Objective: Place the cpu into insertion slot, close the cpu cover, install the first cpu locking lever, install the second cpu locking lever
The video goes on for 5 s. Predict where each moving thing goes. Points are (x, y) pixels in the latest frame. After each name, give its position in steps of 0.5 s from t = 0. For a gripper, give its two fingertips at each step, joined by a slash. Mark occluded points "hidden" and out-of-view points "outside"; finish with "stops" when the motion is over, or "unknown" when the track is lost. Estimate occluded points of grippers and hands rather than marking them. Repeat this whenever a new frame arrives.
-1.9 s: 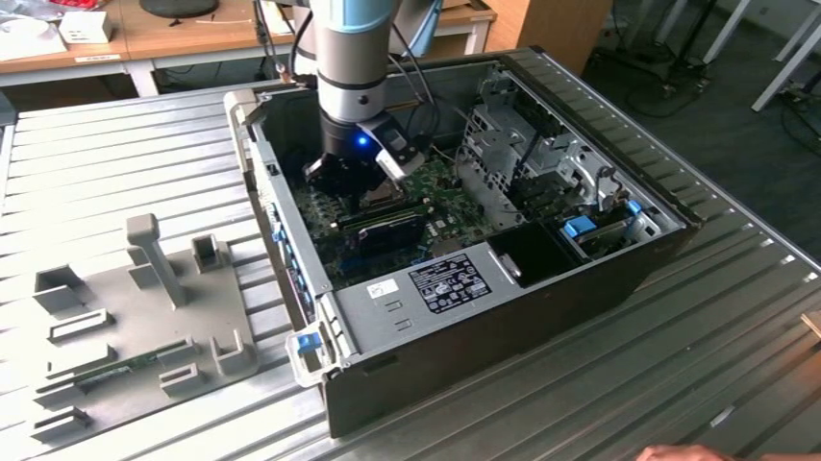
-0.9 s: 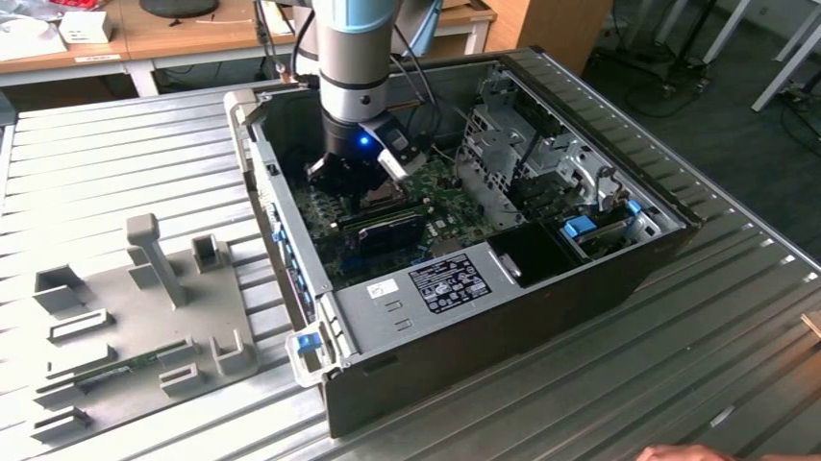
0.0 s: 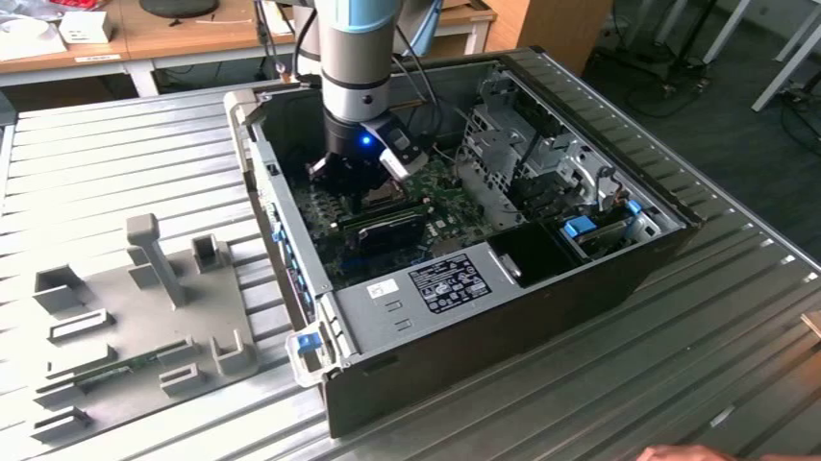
gripper: (358, 207)/(357, 207) (358, 204)/(357, 204) (358, 200)/(357, 200) (358, 197)/(357, 197) (357, 196)/(357, 196) (357, 189)/(357, 189) (358, 186)/(358, 186) (363, 185)/(362, 185) (365, 182)/(365, 182) (368, 178)/(367, 178) (372, 177)/(371, 177)

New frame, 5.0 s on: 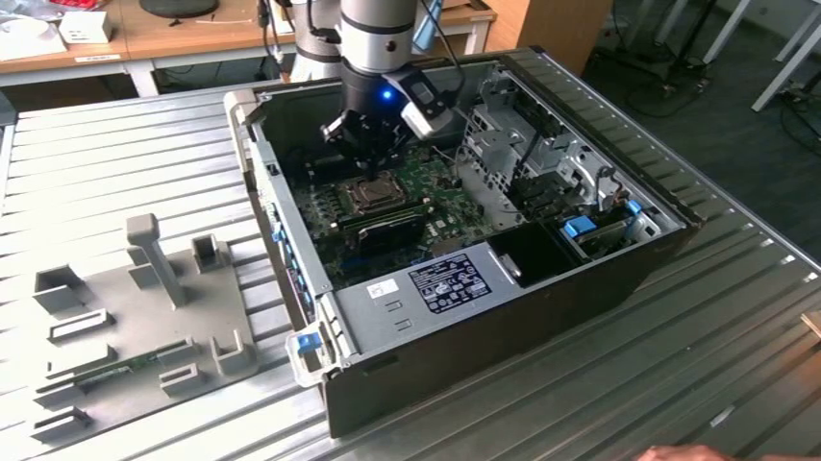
gripper: (372, 177)/(371, 177) (373, 178)/(373, 178) (374, 182)/(374, 182) (374, 186)/(374, 186) (373, 190)/(373, 190) (372, 195)/(372, 195) (368, 200)/(368, 200) (363, 206)/(363, 206) stops

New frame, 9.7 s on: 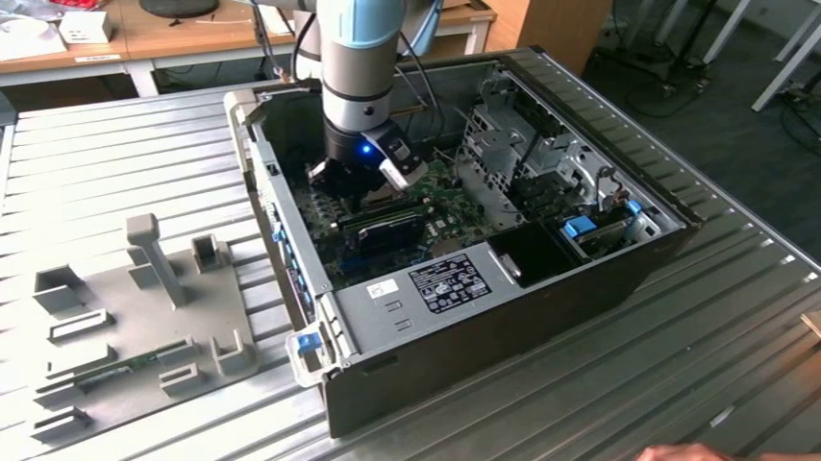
gripper: (356, 208)/(355, 208) (354, 208)/(354, 209) (354, 210)/(354, 210) (354, 211)/(354, 211) (354, 211)/(354, 211) (354, 206)/(354, 206) (354, 201)/(354, 201) (354, 198)/(354, 198) (355, 198)/(355, 198) (362, 196)/(362, 196) (372, 192)/(371, 192)

